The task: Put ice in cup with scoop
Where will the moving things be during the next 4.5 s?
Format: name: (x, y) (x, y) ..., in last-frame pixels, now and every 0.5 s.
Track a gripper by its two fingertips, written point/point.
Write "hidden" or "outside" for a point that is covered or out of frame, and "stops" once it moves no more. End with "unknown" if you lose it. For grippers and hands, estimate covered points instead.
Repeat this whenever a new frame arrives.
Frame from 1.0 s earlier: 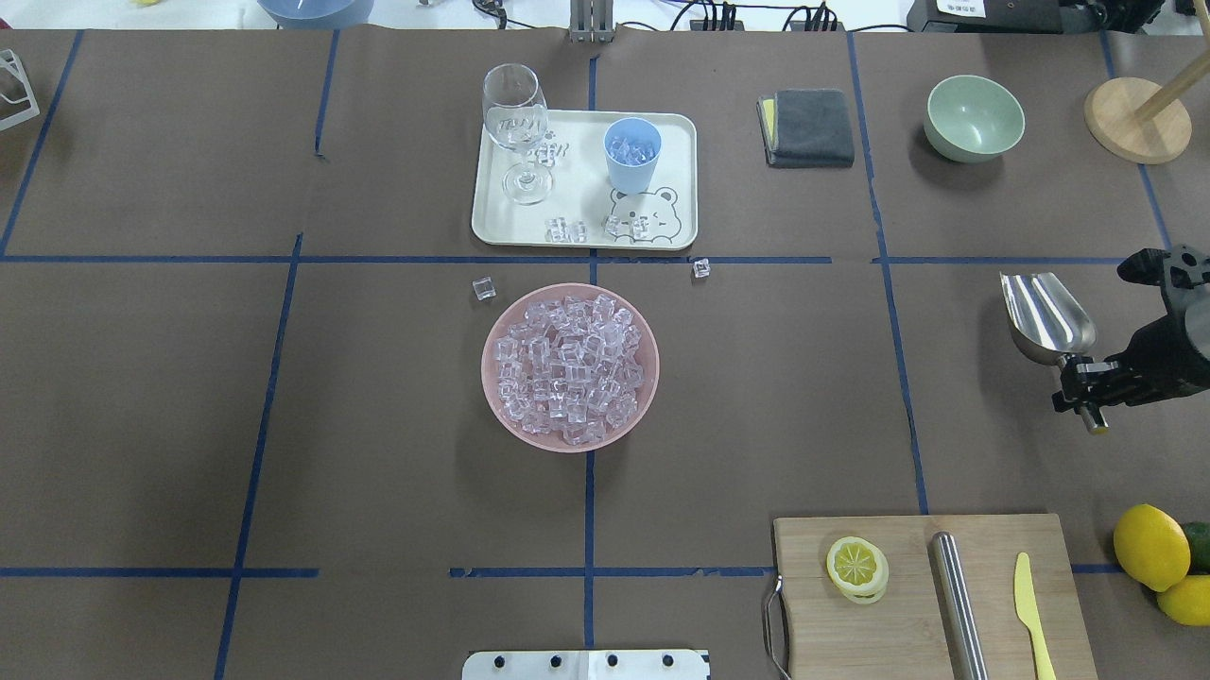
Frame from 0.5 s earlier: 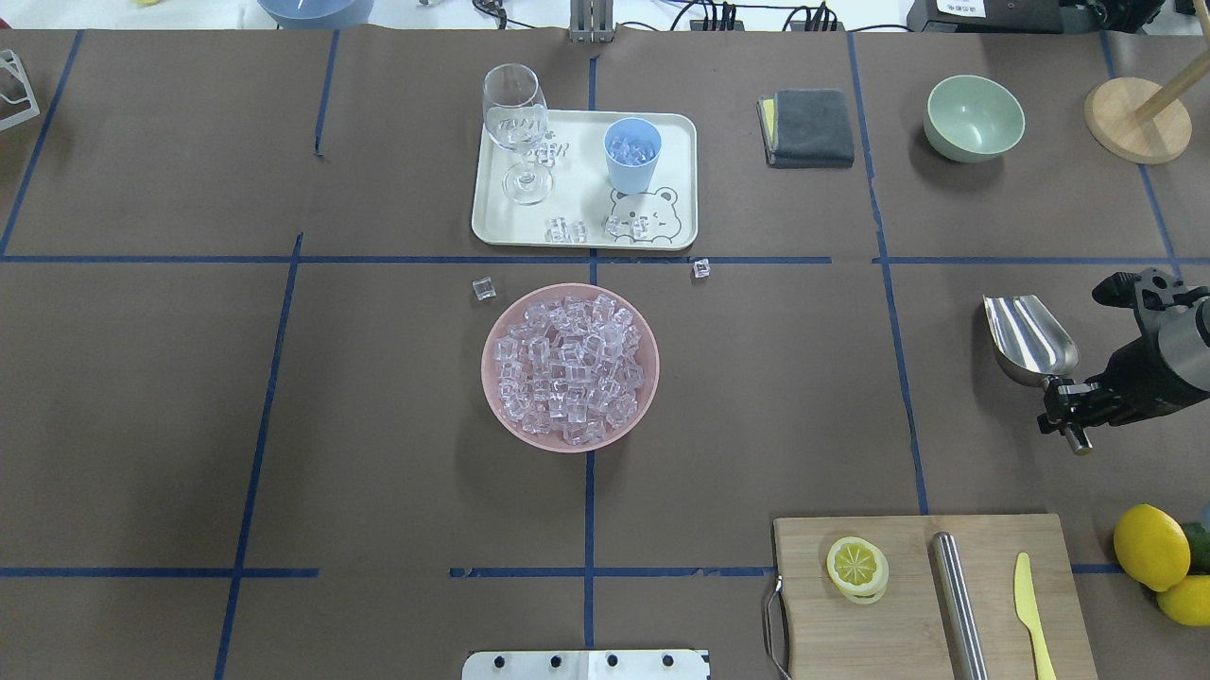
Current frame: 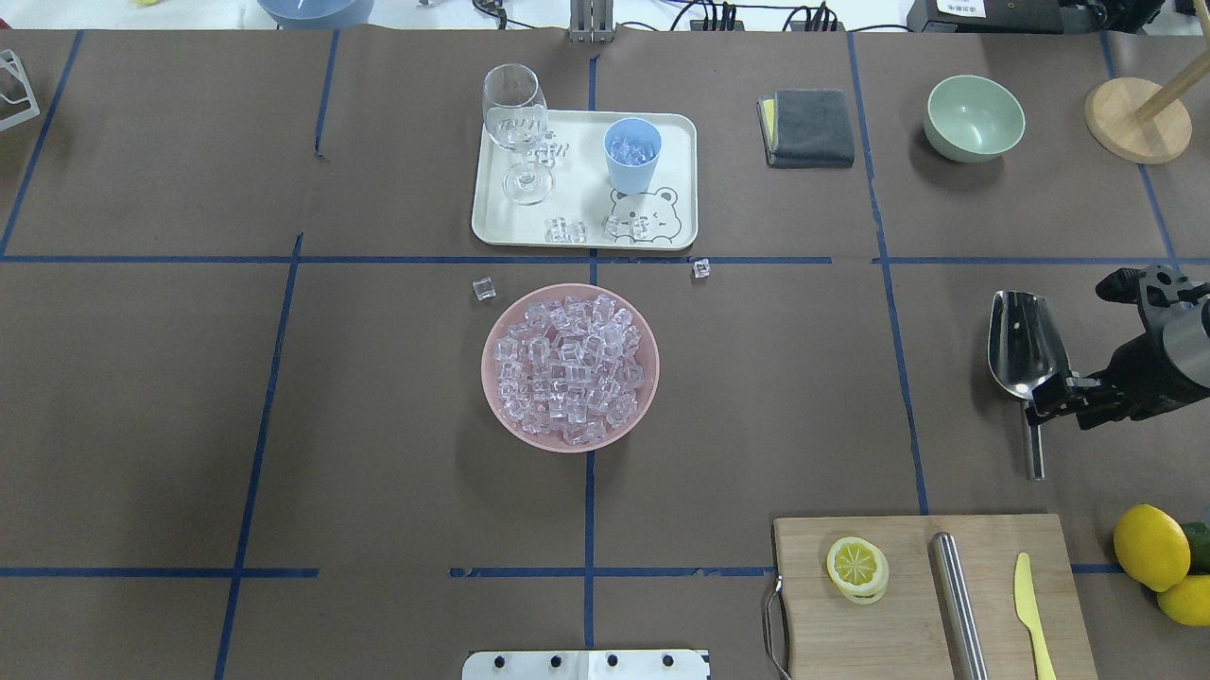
robot's right gripper: (1029, 412)/(1082, 416) (1114, 344)/(1180, 338) outside outside outside outside outside outside stops

